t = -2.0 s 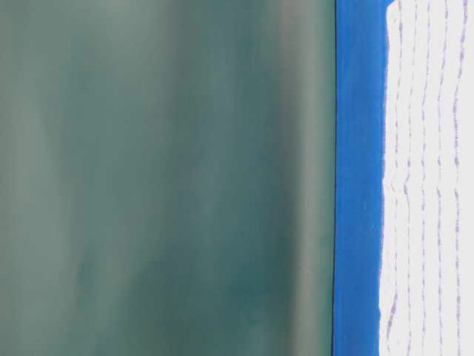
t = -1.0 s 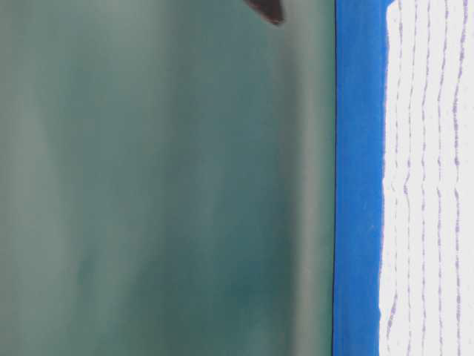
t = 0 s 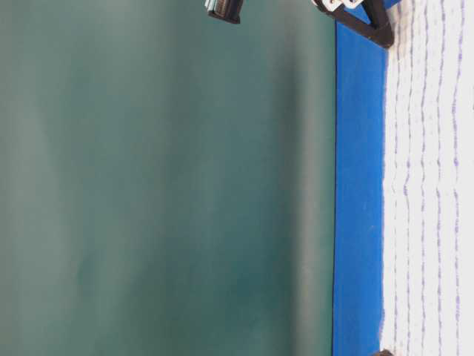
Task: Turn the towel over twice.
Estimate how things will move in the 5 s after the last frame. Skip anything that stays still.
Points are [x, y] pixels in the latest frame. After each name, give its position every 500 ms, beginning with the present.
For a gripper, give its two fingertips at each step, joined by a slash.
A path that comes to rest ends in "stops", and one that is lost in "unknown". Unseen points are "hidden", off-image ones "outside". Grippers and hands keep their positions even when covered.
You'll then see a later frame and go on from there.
white towel with blue stripes: [441, 182] [408, 185] [375, 189] [327, 193] [267, 198] [253, 195] [311, 187] [365, 182] [413, 182] [419, 182] [426, 182]
left gripper: [390, 352]/[385, 351] [326, 341]/[321, 340] [261, 330]/[257, 328] [200, 323]/[196, 320] [144, 334]/[140, 331] [112, 349]/[107, 346] outside outside outside outside outside
right gripper: [392, 44]/[387, 47] [343, 50]/[339, 53] [295, 55]/[291, 59] [241, 67]/[237, 70] [173, 69]/[168, 73] [134, 61]/[130, 65] outside outside outside outside outside

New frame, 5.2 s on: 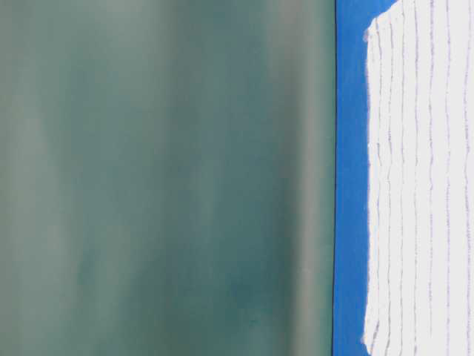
white towel with blue stripes: [428, 182] [428, 182] [428, 182] [428, 182] [425, 183] [422, 184] [410, 185] [358, 185] [306, 184] [276, 183] [328, 180]
left gripper: outside outside outside [328, 335]/[322, 333] [339, 329]/[334, 326] [351, 323]/[346, 320] [347, 318]/[343, 315] [280, 314]/[276, 311] [214, 311]/[209, 308] [161, 308]/[156, 305] outside
right gripper: outside outside outside [327, 36]/[323, 39] [343, 36]/[339, 40] [360, 36]/[355, 40] [359, 37]/[355, 40] [292, 39]/[288, 42] [225, 41]/[220, 44] [184, 37]/[180, 40] [231, 15]/[227, 19]

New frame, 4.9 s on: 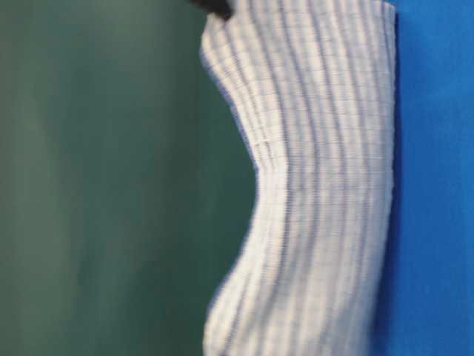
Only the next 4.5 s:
white towel with blue stripes: [315, 182] [382, 180] [430, 184] [436, 187] stops

